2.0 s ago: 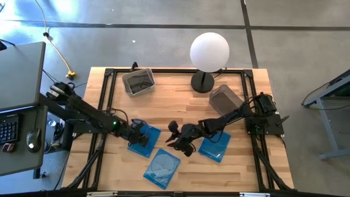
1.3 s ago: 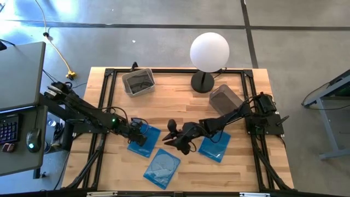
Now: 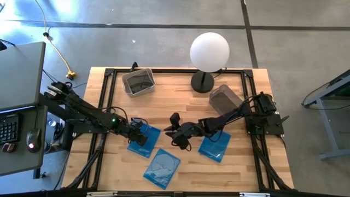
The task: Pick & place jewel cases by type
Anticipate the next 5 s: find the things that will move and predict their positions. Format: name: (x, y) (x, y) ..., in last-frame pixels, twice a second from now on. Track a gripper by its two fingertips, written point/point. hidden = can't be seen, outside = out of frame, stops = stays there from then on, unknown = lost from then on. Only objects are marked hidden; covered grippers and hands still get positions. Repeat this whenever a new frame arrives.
robot's left gripper: (142, 137)/(146, 140) (142, 137)/(146, 140) (142, 137)/(146, 140) (142, 137)/(146, 139) (144, 134)/(148, 137) (144, 134)/(148, 136) (135, 133)/(140, 134) (140, 132)/(144, 134) (131, 129)/(135, 130) (138, 137)/(142, 138) (137, 139)/(141, 139)
robot's right gripper: (165, 133)/(164, 131) (164, 129)/(164, 126) (167, 137)/(165, 130) (163, 143)/(160, 137) (163, 146)/(160, 140) (160, 147)/(156, 141) (158, 141)/(154, 136) (158, 139)/(154, 134) (158, 141)/(154, 136) (158, 140)/(154, 135) (161, 135)/(157, 131)

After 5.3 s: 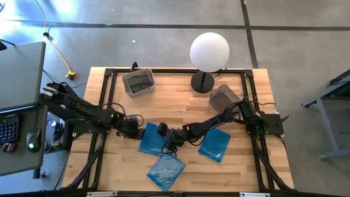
blue jewel case: (153, 140) (153, 139) (153, 139) (153, 139) (153, 139) (155, 140) (156, 139) (156, 133) (162, 125) (168, 116) (188, 107)
robot's left gripper: (137, 138)/(141, 139) (137, 138)/(142, 138) (139, 137)/(144, 137) (141, 137)/(145, 137) (141, 136)/(145, 136) (145, 139)/(149, 139) (153, 138)/(156, 137) (155, 136)/(158, 136) (157, 136)/(158, 136) (166, 121)/(167, 121) (193, 110)/(193, 110)
robot's right gripper: (163, 136)/(158, 133) (168, 139)/(163, 136) (167, 139)/(163, 136) (168, 140)/(164, 138) (169, 140)/(164, 137) (168, 140)/(163, 137) (167, 137)/(162, 134) (166, 133)/(162, 129) (169, 126)/(165, 123) (191, 115)/(189, 111) (224, 117)/(226, 110)

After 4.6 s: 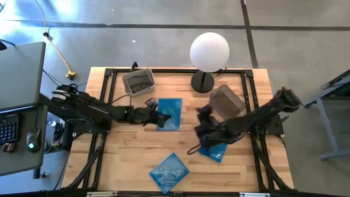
blue jewel case: (169, 114) (193, 105) (216, 95) (222, 92) (225, 98) (226, 102) stops
robot's left gripper: (171, 116)/(171, 116) (199, 108)/(199, 109) (215, 94)/(215, 95) (218, 94)/(218, 94) (220, 91)/(220, 94) (222, 89)/(223, 95) (214, 91)/(214, 97) (170, 103)/(171, 108) (189, 121)/(191, 124) (199, 133)/(201, 135) (203, 140)/(205, 142)
robot's right gripper: (197, 114)/(196, 109) (229, 121)/(231, 114) (237, 123)/(240, 116) (237, 120)/(241, 113) (237, 120)/(241, 113) (238, 120)/(241, 113) (235, 120)/(238, 113) (220, 136)/(220, 129) (228, 153)/(225, 146) (226, 152)/(223, 147) (223, 149)/(220, 145)

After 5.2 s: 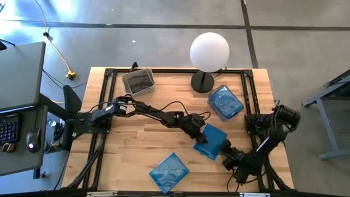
blue jewel case: (210, 142) (207, 138) (207, 138) (207, 138) (205, 138) (202, 140) (206, 131) (215, 115) (222, 103) (223, 100) (223, 99)
robot's left gripper: (205, 141)/(208, 143) (201, 135)/(203, 138) (194, 126)/(196, 128) (197, 136)/(199, 138) (197, 137)/(199, 139) (198, 138)/(200, 141) (199, 141)/(200, 142) (207, 127)/(207, 127) (218, 98)/(218, 98) (217, 95)/(217, 96) (218, 92)/(217, 95)
robot's right gripper: (220, 150)/(217, 146) (219, 149)/(216, 145) (218, 148)/(215, 143) (214, 144)/(211, 140) (212, 144)/(209, 141) (210, 144)/(208, 141) (216, 142)/(213, 138) (230, 146)/(229, 140) (236, 149)/(236, 142) stops

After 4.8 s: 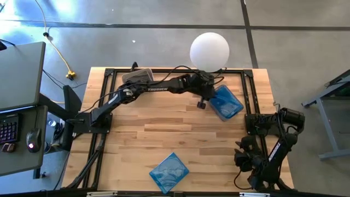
robot's left gripper: (218, 94)/(217, 97) (220, 87)/(219, 91) (219, 89)/(218, 93) (217, 86)/(216, 90) (217, 84)/(214, 92) (217, 78)/(215, 86) (195, 71)/(193, 78) (164, 117)/(166, 126) (159, 143)/(158, 152) (160, 166)/(158, 175) (159, 175)/(156, 184)
robot's right gripper: (235, 148)/(235, 142) (235, 148)/(235, 142) (234, 144)/(236, 138) (232, 126)/(236, 120) (227, 124)/(230, 118) (228, 124)/(231, 118) (214, 136)/(216, 129) (199, 163)/(198, 155) (196, 169)/(193, 161) (189, 170)/(184, 163) (180, 165)/(175, 158)

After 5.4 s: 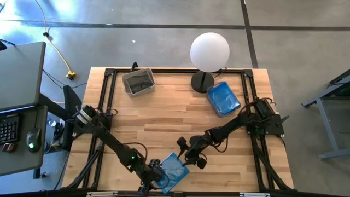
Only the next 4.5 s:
blue jewel case: (169, 173) (175, 154) (178, 137) (174, 131) (174, 132) (174, 135) (174, 135) (176, 134) (176, 137) (177, 140)
robot's left gripper: (160, 182)/(156, 191) (166, 164)/(165, 173) (168, 136)/(167, 145) (161, 142)/(161, 151) (161, 136)/(166, 144) (162, 137)/(166, 144) (167, 141)/(172, 148) (167, 143)/(172, 150) (167, 141)/(170, 149) (166, 138)/(167, 146)
robot's right gripper: (182, 166)/(177, 160) (178, 157)/(174, 151) (181, 142)/(178, 136) (186, 133)/(184, 126) (188, 135)/(187, 128) (184, 147)/(181, 140) (177, 123)/(177, 116) (178, 116)/(178, 109) (183, 119)/(183, 112) (191, 139)/(189, 133)

